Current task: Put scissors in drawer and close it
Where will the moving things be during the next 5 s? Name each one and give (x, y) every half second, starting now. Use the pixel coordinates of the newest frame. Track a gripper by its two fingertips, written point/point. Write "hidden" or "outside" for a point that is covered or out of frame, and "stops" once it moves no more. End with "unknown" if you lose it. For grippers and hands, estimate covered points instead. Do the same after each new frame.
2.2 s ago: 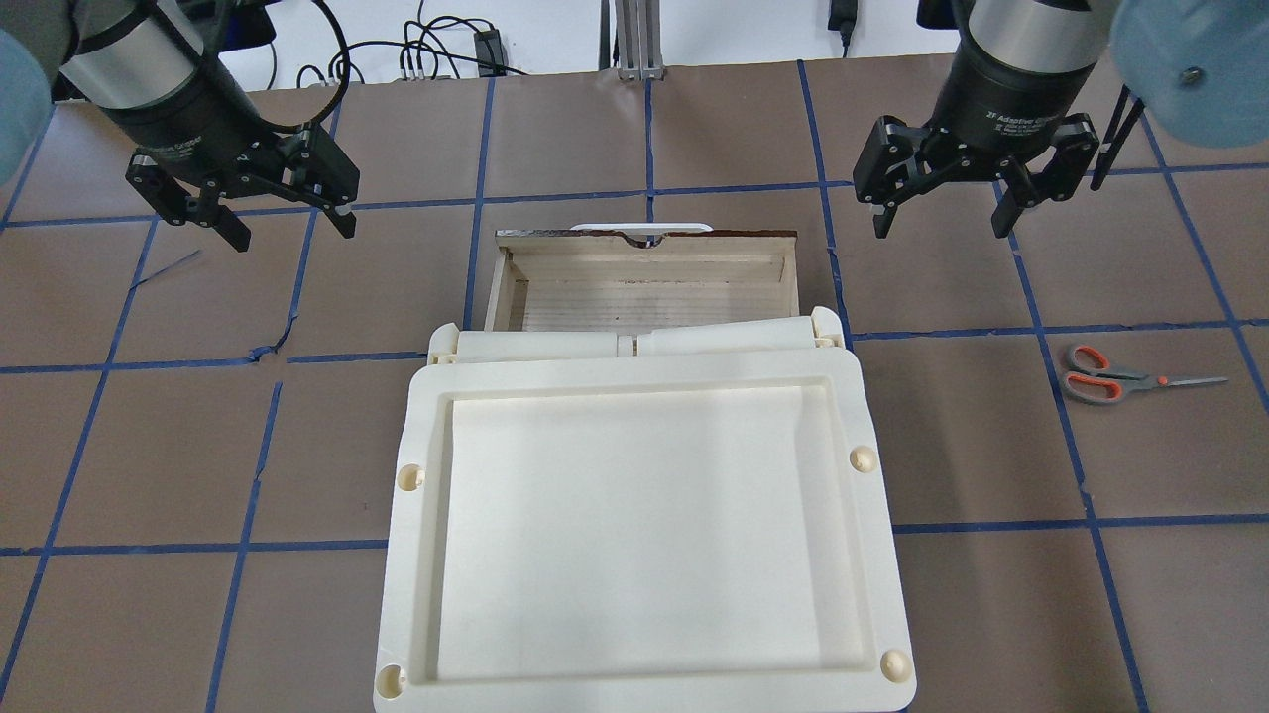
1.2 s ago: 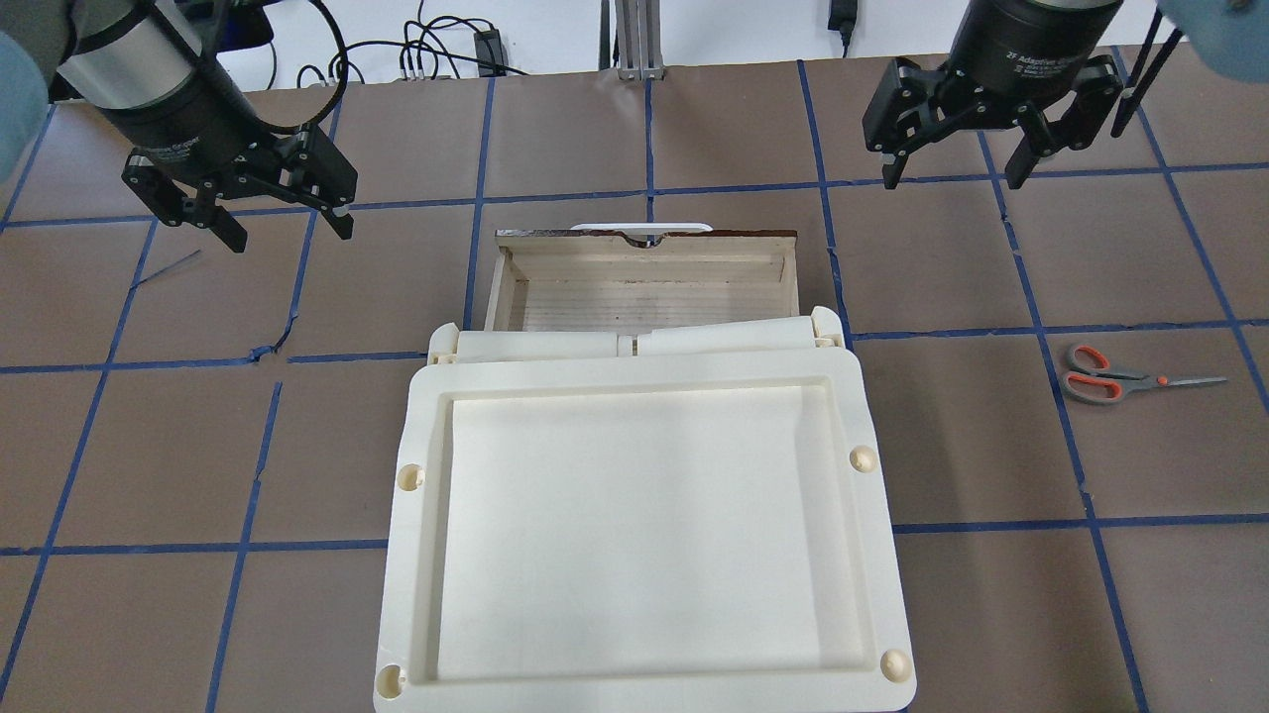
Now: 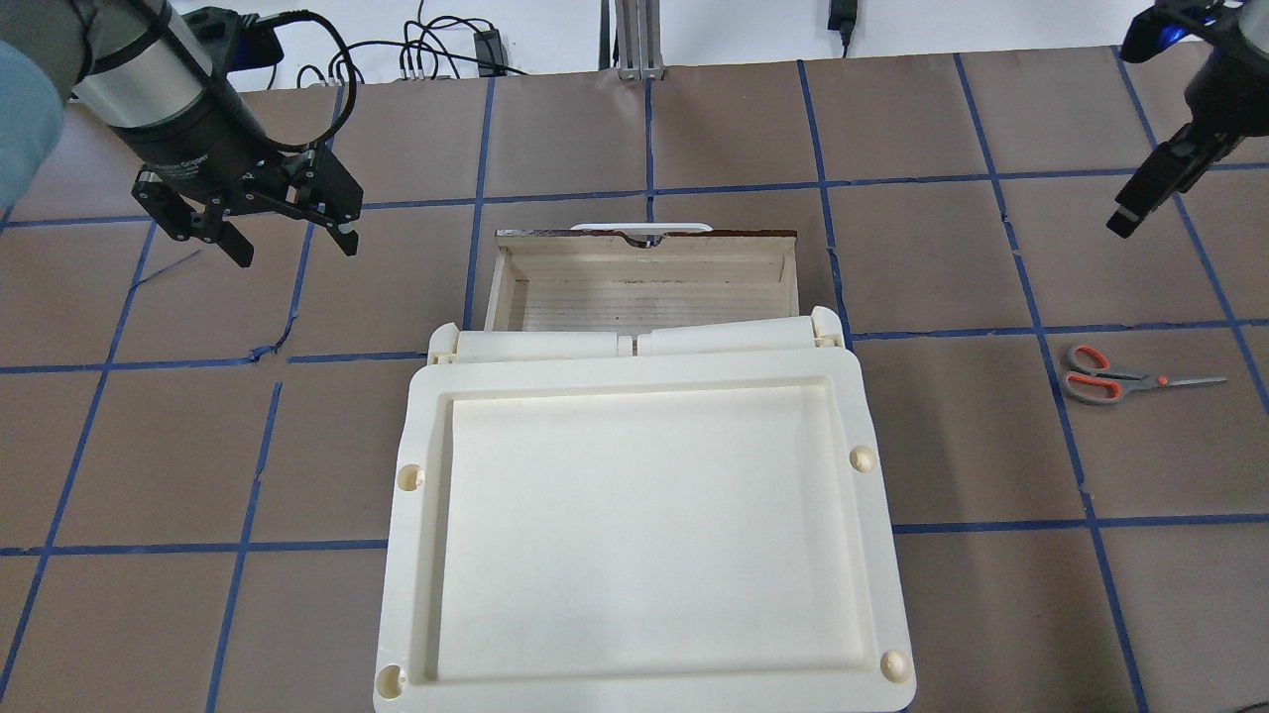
orange and grey scissors: (1126, 378) (1126, 378) (1126, 378) (1126, 378) (1126, 378) (1126, 378) (1126, 380) (1126, 382) (1130, 380) (1128, 317) (1103, 235)
robot's right gripper: (1119, 232)/(1173, 190) (1175, 306)/(1193, 246) (1182, 362)/(1167, 294) (1164, 405)/(1146, 340) (1152, 408)/(1129, 343) (1155, 406)/(1130, 343) (1156, 410)/(1133, 355) (1146, 402)/(1131, 367) (1143, 391)/(1135, 369) (1161, 343)/(1154, 320) (1124, 252)/(1120, 228)

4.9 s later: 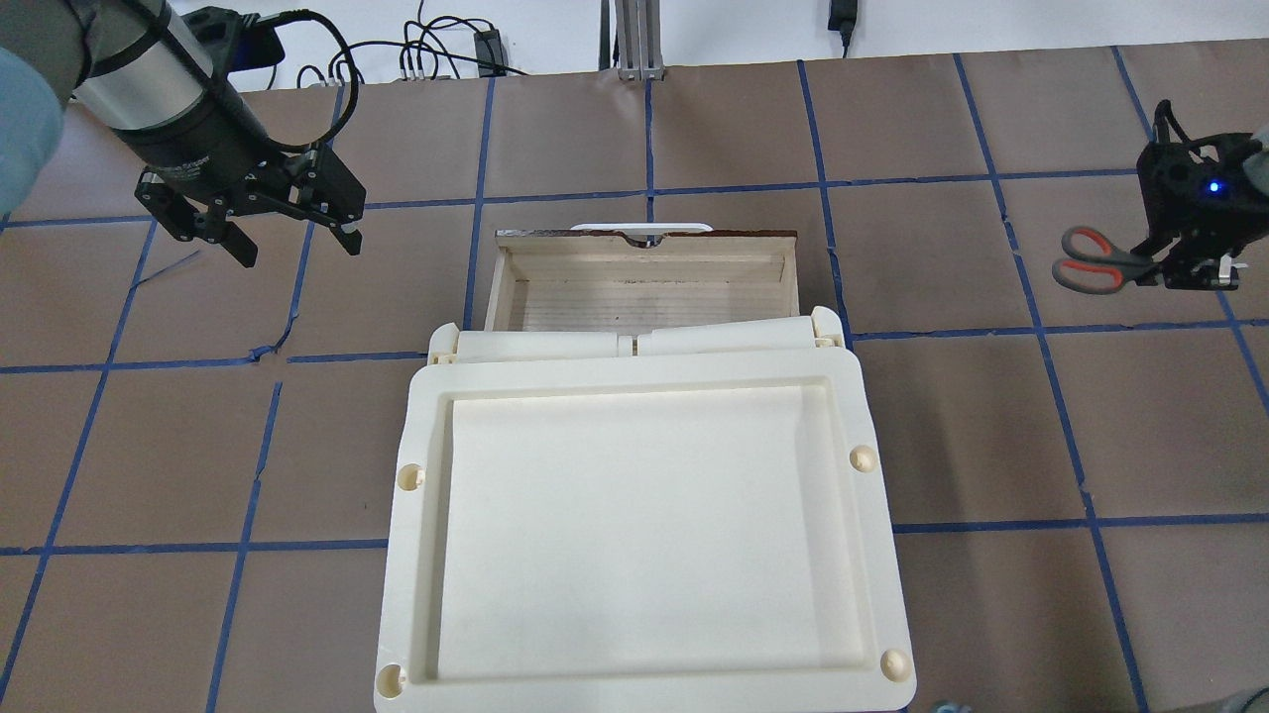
orange and grey scissors: (1126, 263) (999, 201) (832, 199) (721, 220) (649, 239) (622, 273) (619, 286) (627, 304) (627, 308) (627, 313) (629, 321)
robot's right gripper: (1142, 279)/(1137, 255) (1018, 198)/(1016, 173) (839, 220)/(838, 195) (734, 235)/(735, 210) (662, 256)/(664, 231) (635, 290)/(636, 267) (635, 308)/(636, 285) (639, 323)/(641, 300) (639, 326)/(640, 303) (640, 333)/(642, 307) (636, 327)/(640, 282)

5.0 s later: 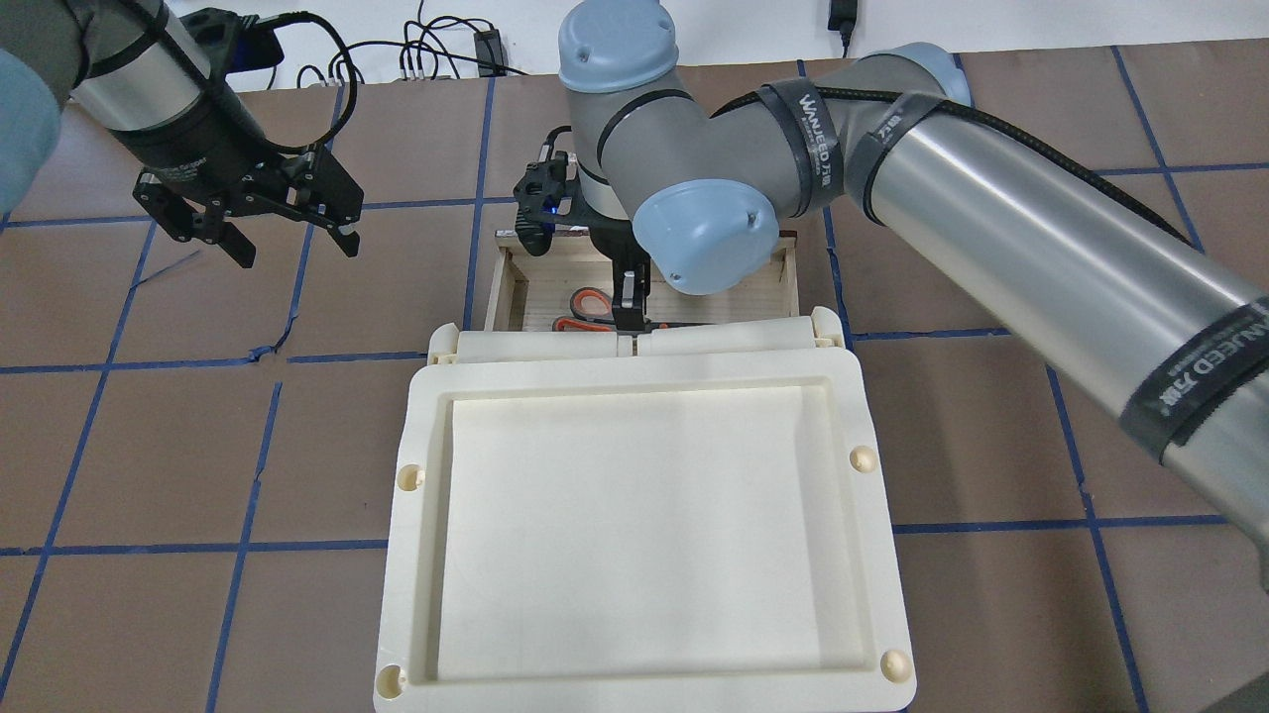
robot's left gripper: (255, 258)/(351, 247) (255, 259)/(352, 247) (256, 259)/(353, 248) (253, 259)/(349, 250) (252, 252)/(348, 245) (267, 203)/(358, 194) (384, 163)/(459, 145) (436, 183)/(503, 165) (465, 205)/(533, 187) (459, 232)/(529, 214) (457, 233)/(528, 216)
robot's right gripper: (635, 326)/(640, 281) (668, 265)/(685, 209) (827, 205)/(875, 151) (875, 182)/(973, 153) (905, 171)/(1021, 170) (920, 186)/(1035, 188) (915, 200)/(1028, 202) (909, 216)/(1019, 211) stops

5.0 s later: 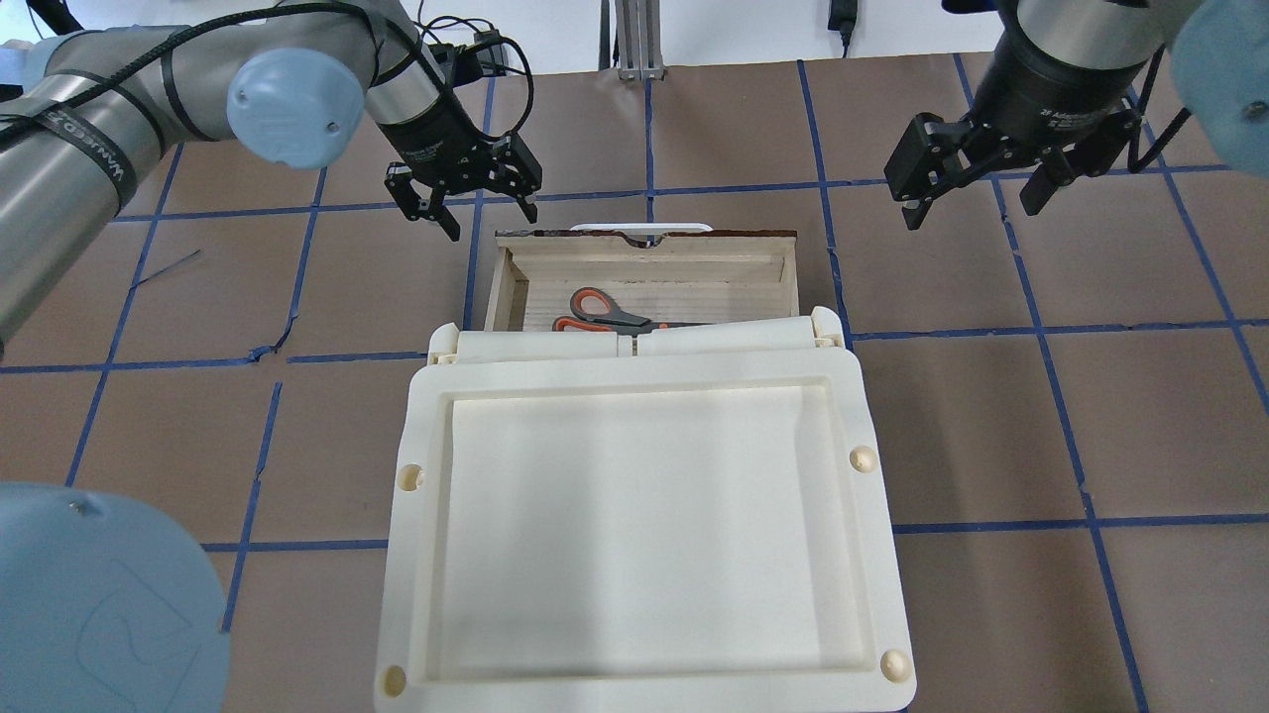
orange and grey scissors: (629, 321) (629, 321) (628, 322) (619, 332) (615, 343) (615, 351) hidden hidden hidden hidden hidden
wooden drawer with white handle: (644, 291) (644, 291) (643, 292) (635, 302) (631, 315) (631, 324) (632, 348) hidden hidden hidden hidden
robot's left gripper: (457, 233)/(528, 215) (461, 217)/(530, 203) (464, 249)/(533, 235) (462, 262)/(531, 247) (460, 276)/(531, 260) (458, 288)/(530, 273) (451, 304)/(525, 288) (449, 327)/(524, 312) (452, 340)/(529, 325) (447, 366)/(526, 350) (448, 379)/(527, 363)

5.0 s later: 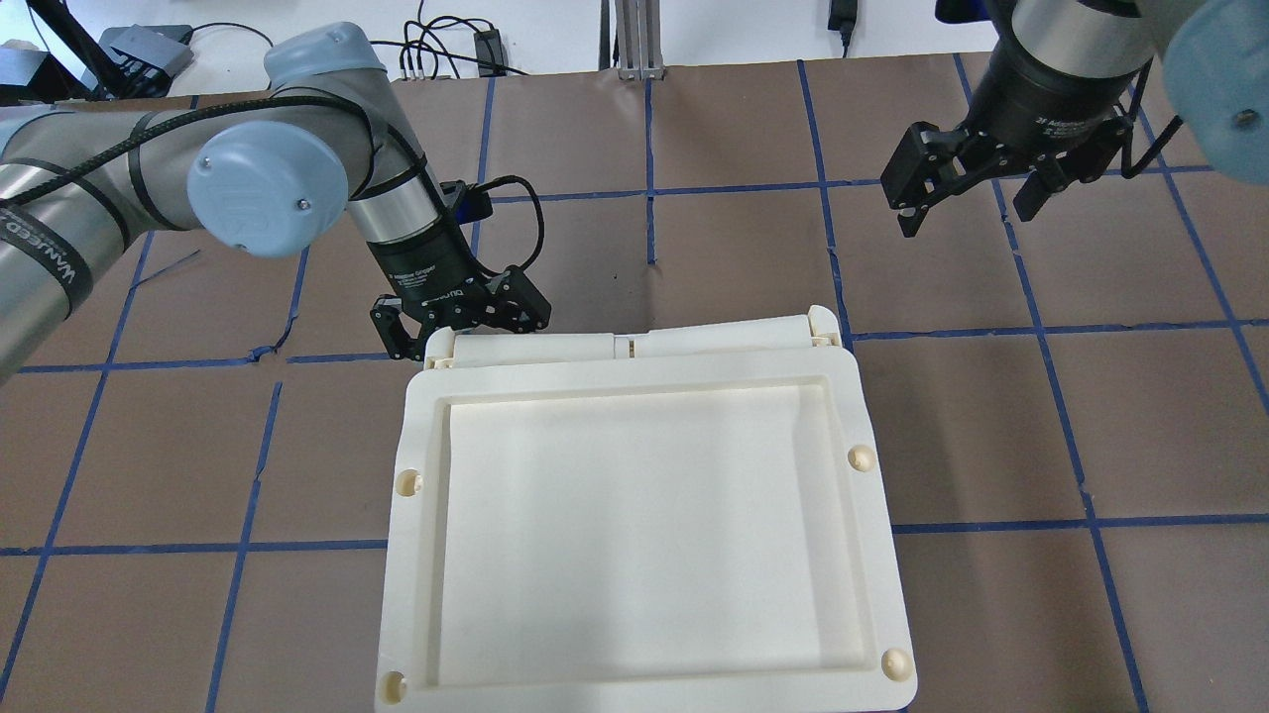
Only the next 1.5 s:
robot's left gripper: (448, 379)/(527, 363) (432, 301)/(511, 287) (339, 187)/(431, 181) (223, 158)/(324, 148)

